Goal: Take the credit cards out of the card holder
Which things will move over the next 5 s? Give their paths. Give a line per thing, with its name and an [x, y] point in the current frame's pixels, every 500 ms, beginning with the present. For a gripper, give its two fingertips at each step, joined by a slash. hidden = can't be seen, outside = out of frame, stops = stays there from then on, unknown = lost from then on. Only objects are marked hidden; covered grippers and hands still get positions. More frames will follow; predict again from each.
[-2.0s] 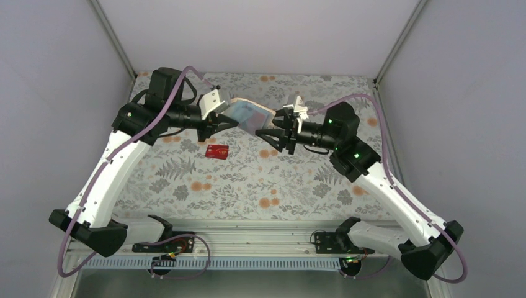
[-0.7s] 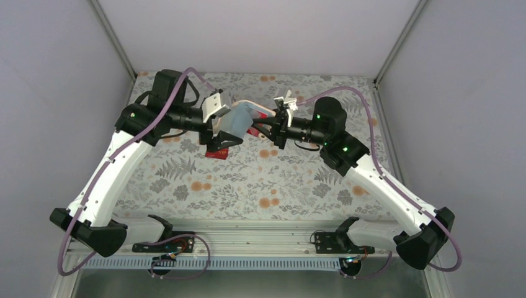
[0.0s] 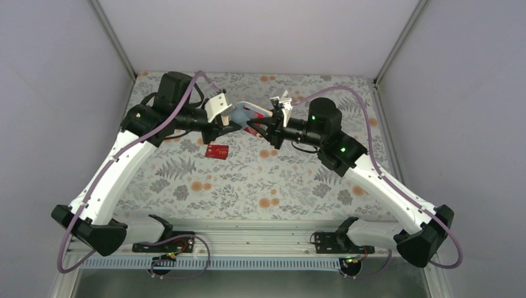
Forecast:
beige card holder with blue sleeves: [249, 117] [251, 117] [253, 118] [251, 113] [248, 110] [247, 108] [253, 107] [259, 104] [257, 115] [249, 111] [246, 108]
red card with black stripe: [255, 123] [259, 125] [263, 126] [264, 121] [255, 115] [256, 114] [261, 119] hidden hidden [253, 114] [251, 113]
robot's left gripper: [239, 124]/[240, 125] [241, 127]/[241, 128] [228, 104]/[236, 118] [225, 108]/[240, 130] [227, 102]/[245, 123] [185, 83]/[210, 98] [244, 111]/[247, 128] [247, 129]/[250, 140] [249, 132]/[252, 140] [243, 117]/[247, 123] [242, 107]/[245, 113]
robot's right gripper: [247, 121]/[249, 118] [253, 127]/[254, 125] [270, 112]/[272, 111] [262, 120]/[264, 119] [247, 119]/[249, 118] [256, 117]/[257, 116] [258, 115]/[260, 115] [288, 121]/[291, 121] [269, 122]/[271, 122] [252, 117]/[254, 116] [250, 116]/[252, 115]

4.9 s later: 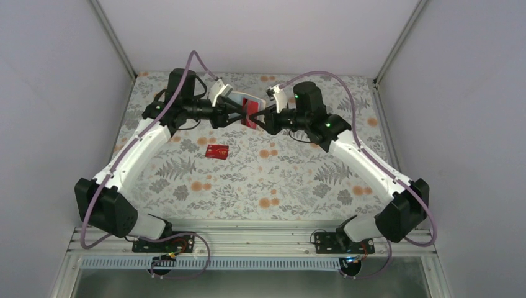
beige card holder with blue sleeves: [246, 108] [245, 105] [249, 109] [252, 114] [252, 118] [250, 118] [251, 118] [252, 119] [253, 117] [251, 116] [249, 115]
red card with black stripe: [251, 113] [251, 113] [254, 116] [256, 122] [256, 125] [251, 125] [252, 124] [253, 125] [254, 124] [252, 123] [250, 122]
robot's left gripper: [242, 109]/[246, 114] [241, 104]/[243, 113] [247, 109]/[248, 114] [246, 113]/[246, 113] [246, 119]/[246, 119] [242, 119]/[242, 119] [242, 120]/[242, 128] [244, 127]/[244, 130] [242, 125]/[242, 125] [240, 124]/[240, 124] [238, 122]/[238, 122]
robot's right gripper: [250, 117]/[252, 116] [251, 117]/[252, 116] [253, 120]/[254, 119] [253, 123]/[254, 120] [253, 131]/[254, 126] [255, 131]/[256, 127] [256, 129]/[256, 128] [257, 130]/[257, 128] [259, 130]/[260, 126] stops

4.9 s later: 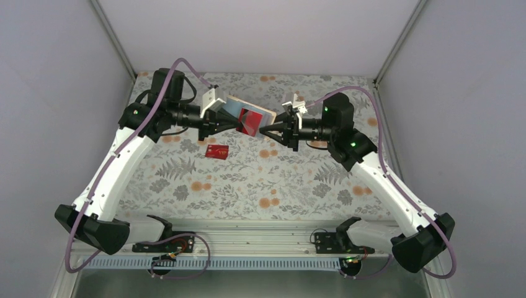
beige card holder with blue sleeves: [249, 115] [249, 115] [249, 115] [252, 116] [254, 115] [256, 115] [256, 125] [256, 128] [256, 127] [257, 125] [257, 122]
red card with black stripe: [250, 122] [249, 122] [249, 122] [254, 124] [256, 124] [258, 125] [257, 131] [257, 133] [256, 132] stops
robot's left gripper: [238, 123]/[238, 123] [238, 122]/[238, 122] [236, 120]/[236, 120] [239, 123]/[239, 127] [246, 119]/[246, 134] [248, 114]/[248, 131] [251, 129]/[251, 129] [247, 130]/[247, 130] [248, 129]/[248, 129] [246, 134]/[245, 142] [247, 133]/[247, 134]
robot's right gripper: [260, 129]/[261, 125] [262, 128]/[262, 126] [264, 128]/[264, 126] [265, 130]/[265, 129] [267, 130]/[267, 128] [269, 131]/[269, 130] [269, 137]/[269, 135] [268, 138]/[268, 135] [263, 133]/[263, 132] stops

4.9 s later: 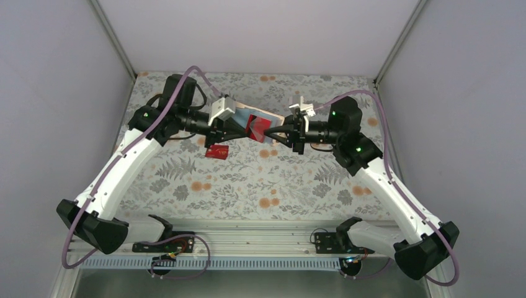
beige card holder with blue sleeves: [257, 123] [256, 119] [254, 117] [254, 123] [257, 135] [259, 149] [264, 168] stops
red card with black stripe: [258, 128] [257, 125] [256, 125] [247, 119] [233, 110] [222, 102] [232, 109] [233, 107] [231, 110] [227, 124] [223, 148]
robot's left gripper: [247, 134]/[247, 134] [244, 131]/[244, 131] [241, 130]/[241, 130] [237, 127]/[237, 127] [231, 121]/[231, 121] [210, 110]/[210, 110] [220, 119]/[220, 119] [220, 117]/[220, 117] [219, 119]/[219, 119] [219, 114]/[218, 130] [214, 120]/[217, 144]
robot's right gripper: [264, 131]/[264, 130] [264, 134]/[265, 128] [265, 131]/[266, 130] [268, 129]/[269, 128] [272, 128]/[272, 127] [270, 158]/[271, 157] [274, 168]/[283, 169] [268, 136]/[280, 116] [229, 128]/[230, 119] [231, 121]/[231, 121] [235, 168]/[235, 168]

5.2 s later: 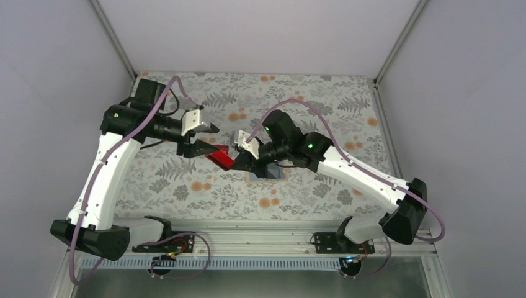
red card with black stripe: [220, 160] [226, 153] [230, 142] [230, 141] [225, 151] [224, 154] [222, 153] [220, 153] [219, 152] [218, 155] [216, 158]
robot's left gripper: [219, 132]/[219, 149] [224, 147]/[223, 157] [228, 136]/[228, 136] [229, 132]/[225, 146] [221, 128]/[223, 152] [223, 152]/[223, 152] [218, 136]/[218, 136] [217, 146]/[217, 146] [219, 149]/[219, 149] [218, 143]/[214, 159] [226, 125]/[230, 147]
robot's right gripper: [231, 167]/[231, 167] [231, 163]/[231, 162] [235, 157]/[239, 142] [236, 145]/[236, 144] [235, 161]/[235, 161] [232, 161]/[232, 160] [252, 142]/[270, 122] [258, 142]/[275, 123] [258, 145]/[274, 124] [260, 143]/[277, 125] [272, 161]/[290, 157]

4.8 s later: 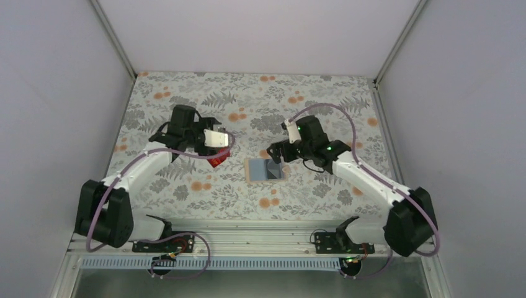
beige card holder with blue sleeves: [265, 169] [265, 169] [265, 169] [262, 172] [254, 174] [255, 137] [244, 121] [239, 111] [237, 109] [240, 115] [240, 117]
robot's left gripper: [221, 124]/[222, 147] [230, 140]/[237, 153] [237, 168]/[246, 172] [246, 169]/[253, 171] [251, 174]/[252, 174] [253, 138]/[253, 138] [230, 110]/[230, 110] [228, 108]/[228, 108] [229, 112]/[229, 112] stops
robot's right gripper: [268, 150]/[288, 143] [273, 163]/[288, 161] [274, 166]/[282, 165] [270, 169]/[276, 169] [261, 169]/[261, 169] [267, 138]/[275, 134] [272, 131]/[286, 106] [256, 134]/[265, 109] [256, 114]/[258, 110] [242, 123]/[246, 110] [258, 139]/[264, 119]

